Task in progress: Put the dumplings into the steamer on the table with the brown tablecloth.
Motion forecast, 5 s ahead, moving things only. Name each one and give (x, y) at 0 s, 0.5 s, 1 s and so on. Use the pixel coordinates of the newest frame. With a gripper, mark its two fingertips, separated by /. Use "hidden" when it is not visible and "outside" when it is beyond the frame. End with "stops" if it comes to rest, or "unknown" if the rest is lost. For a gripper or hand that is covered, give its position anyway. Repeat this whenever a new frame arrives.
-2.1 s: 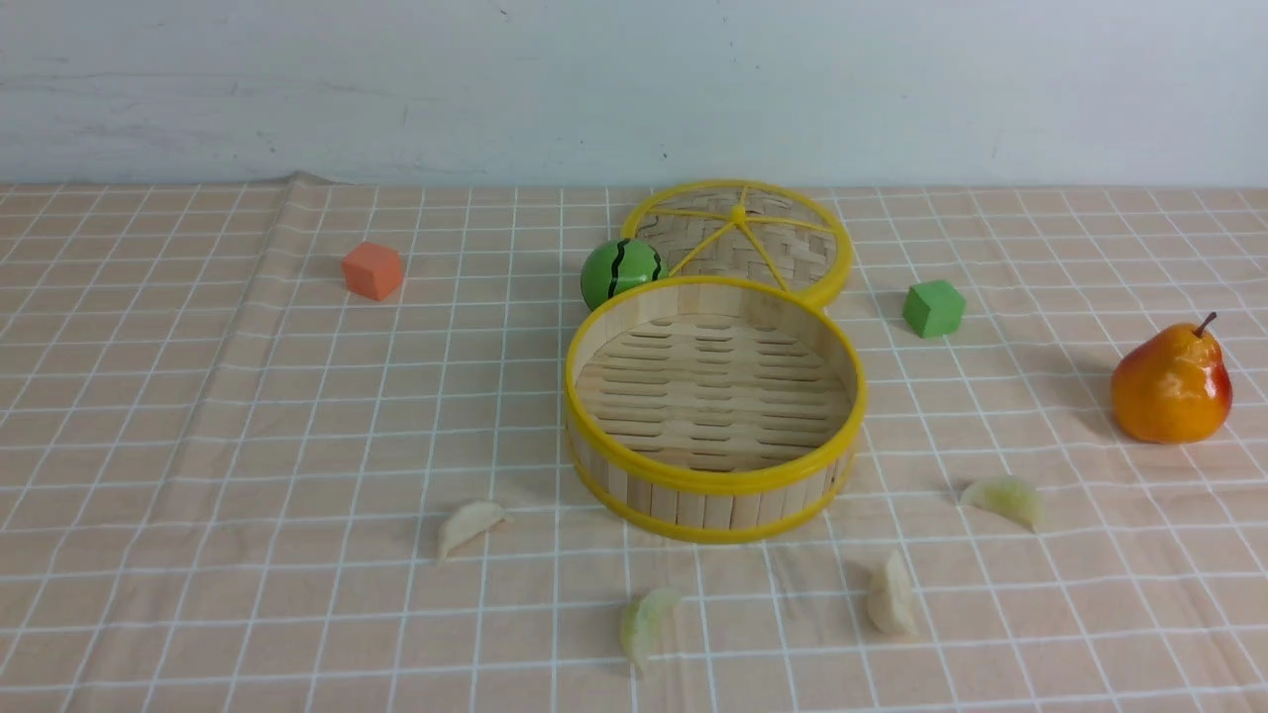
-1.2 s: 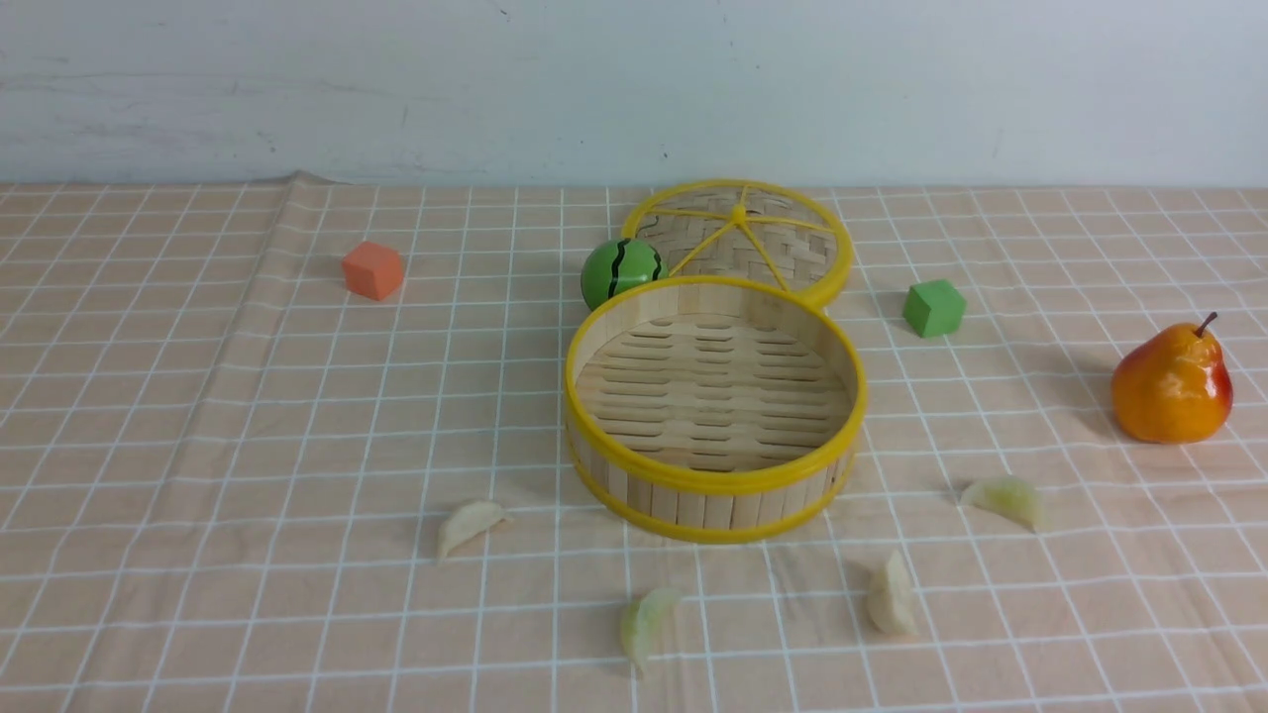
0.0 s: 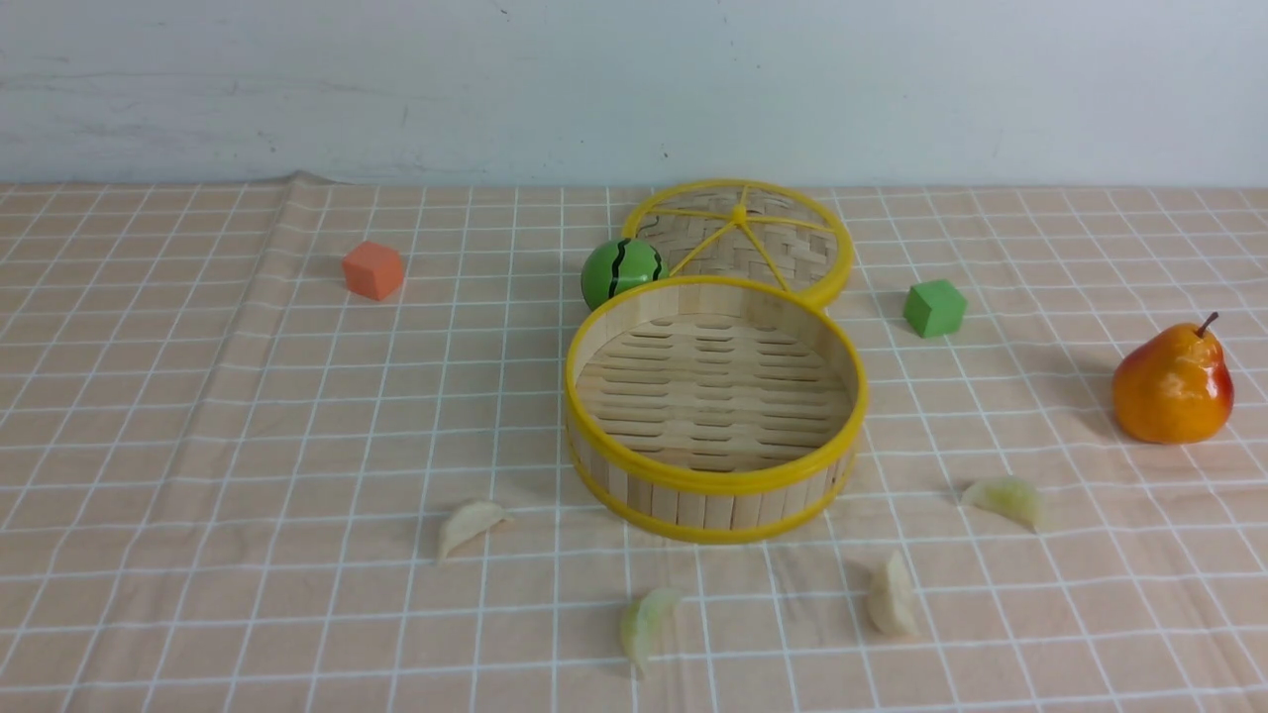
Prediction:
white dumpling: (470, 525) (470, 525) (470, 525) (470, 525) (470, 525) (470, 525) hidden (564, 400) (784, 374) (781, 402) (781, 402)
robot's left gripper: outside outside (99, 711)/(104, 682) (74, 559)/(75, 559) (273, 530)/(274, 530) (427, 454)/(481, 503) (467, 497)/(503, 536) (584, 338)/(617, 352) (792, 353)/(826, 360) (757, 366)/(815, 383) (663, 232)/(757, 256)

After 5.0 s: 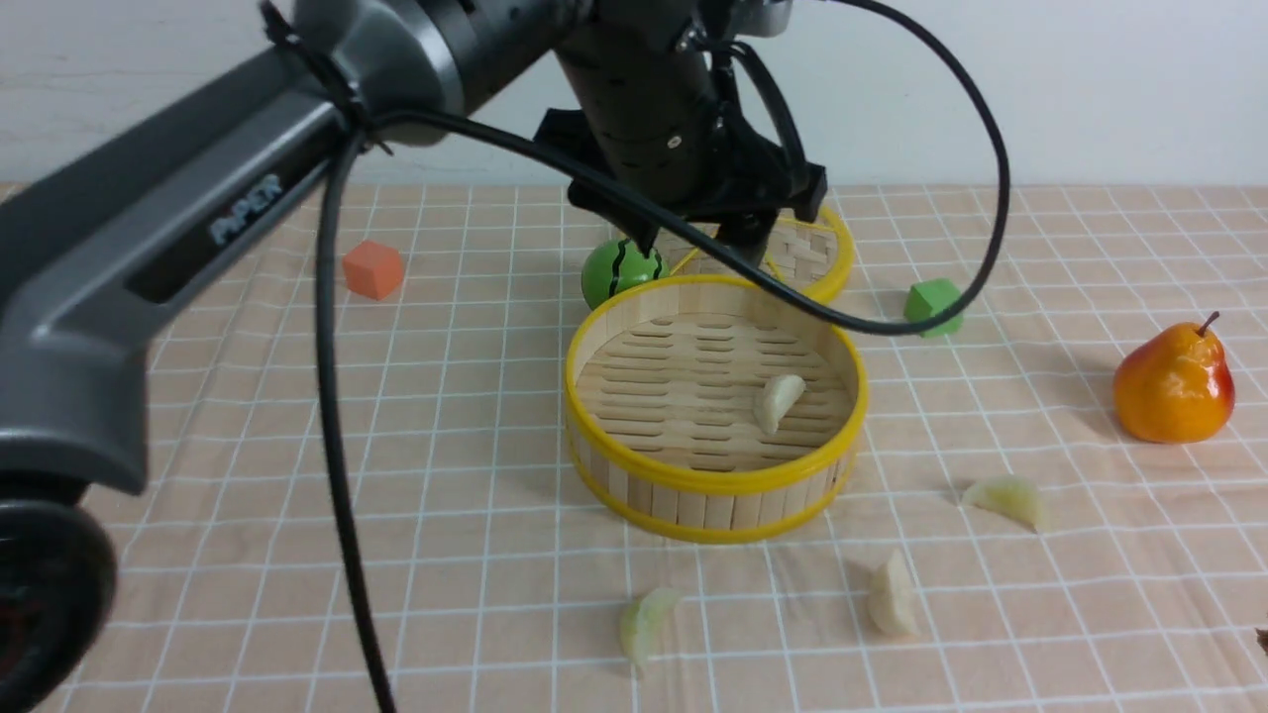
pale green dumpling: (646, 624) (645, 625) (640, 627) (664, 496) (677, 401) (671, 390) (664, 378) stops
robot's left gripper: (663, 232)/(757, 256) (542, 486)/(634, 526) (609, 605)/(682, 651) (645, 542)/(676, 557) (656, 335)/(686, 341) (627, 371)/(678, 380) (579, 78)/(613, 81) outside (121, 340)/(121, 340) (75, 481)/(75, 481) (76, 478)/(76, 478)
robot's right gripper: outside (1261, 619)/outside (1254, 617)/outside (1256, 617)/outside (1251, 621)/outside (1258, 643)/outside (1212, 588)/(1230, 576) (956, 573)/(982, 556) (847, 616)/(929, 594) (874, 601)/(910, 588) (706, 385)/(740, 374)

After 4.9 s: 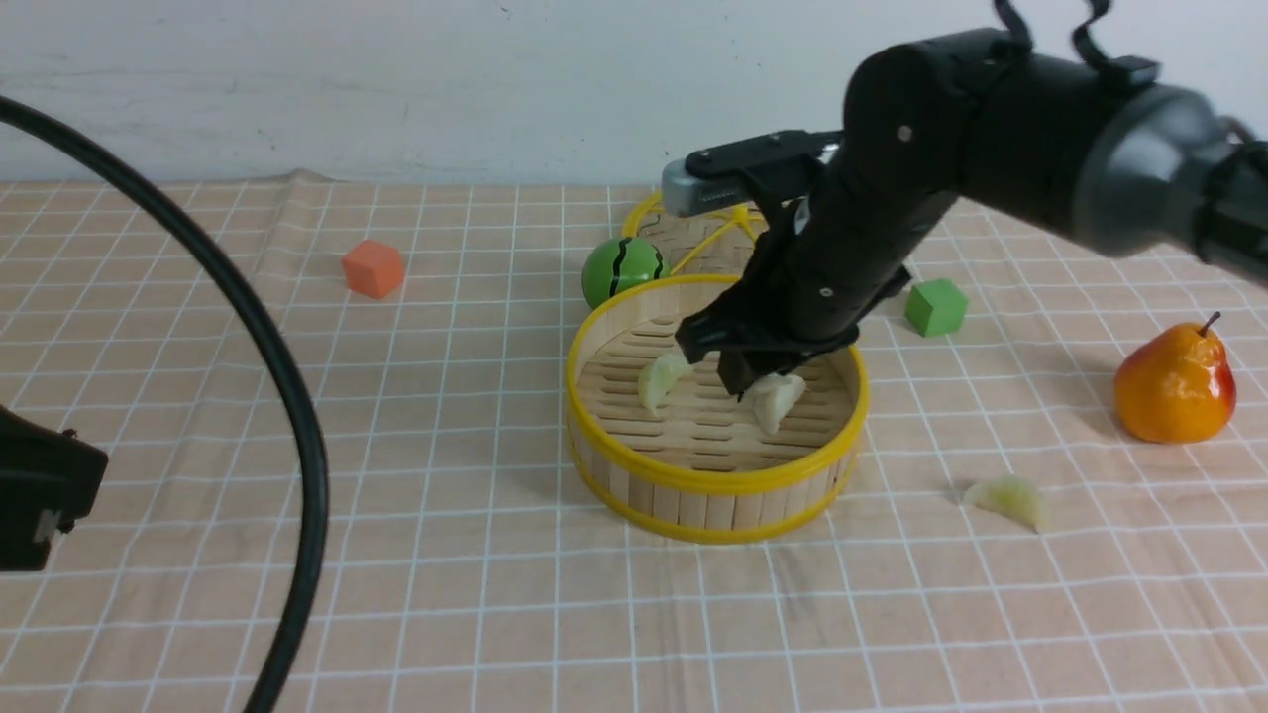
pale green dumpling: (1006, 501) (1006, 501) (1006, 501) (994, 489) (930, 426) (866, 364) (814, 341) (779, 377) (743, 413) (729, 428) (729, 428)
robot's left gripper: (76, 478)/(76, 478) (70, 487)/(70, 487) (48, 503)/(48, 503) (52, 496)/(52, 496) (61, 482)/(61, 482) (61, 483)/(61, 483) (59, 479)/(60, 480) (47, 485)/(50, 486) outside outside outside
robot's right gripper: (728, 382)/(763, 370) (655, 440)/(692, 430) (700, 389)/(762, 358) (1003, 438)/(1064, 412) (976, 506)/(1024, 474) (974, 457)/(996, 445) (714, 365)/(735, 351) (710, 412)/(735, 397) (736, 276)/(775, 257) (898, 230)/(905, 227) (1074, 288)/(1081, 284)

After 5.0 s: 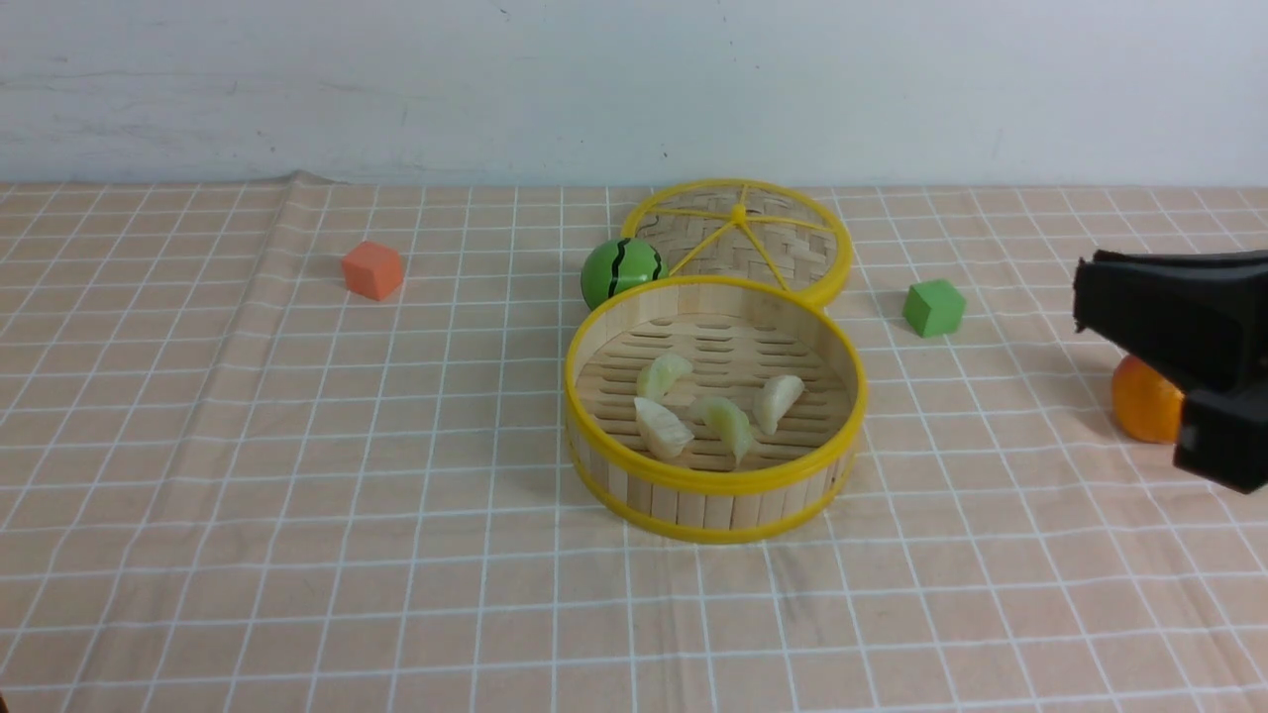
robot's left gripper: outside outside outside outside outside outside outside (25, 672)/(25, 672) outside outside outside
robot's right gripper: (1074, 288)/(1081, 284) (1081, 289)/(1092, 284) (1139, 404)/(1139, 404) outside outside outside stops

